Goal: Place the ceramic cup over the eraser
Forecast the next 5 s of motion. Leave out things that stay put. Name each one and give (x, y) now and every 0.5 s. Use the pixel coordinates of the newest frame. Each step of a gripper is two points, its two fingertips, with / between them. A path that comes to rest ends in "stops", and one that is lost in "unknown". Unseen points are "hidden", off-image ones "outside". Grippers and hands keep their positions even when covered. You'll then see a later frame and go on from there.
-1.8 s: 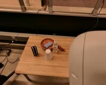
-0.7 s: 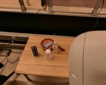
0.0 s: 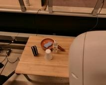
robot's right gripper: (103, 51)/(92, 55) (100, 50)/(90, 54) (85, 45)/(77, 51) (72, 45)/(65, 53) (74, 45)/(67, 53) (66, 45)/(61, 54) (57, 46)/(53, 56) (50, 47)/(47, 56) (48, 47)/(44, 56) (49, 48)/(46, 56) (49, 49)/(46, 57)

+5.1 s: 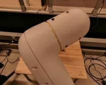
robot's right gripper: (49, 49)/(46, 57) (49, 49)/(46, 57) (49, 49)/(46, 57) (49, 49)/(46, 58) (50, 51)/(48, 59) (48, 52)/(46, 60) (47, 54)/(45, 59) (46, 55)/(46, 56) (45, 50)/(45, 51) (43, 43)/(43, 44) (38, 40)/(38, 40)

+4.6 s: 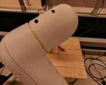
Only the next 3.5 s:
robot's right gripper: (42, 42)/(42, 43) (37, 39)/(37, 40) (33, 40)/(33, 41) (31, 42)/(31, 42) (31, 43)/(31, 43) (32, 44)/(32, 44) (32, 42)/(32, 46) (33, 40)/(32, 48)

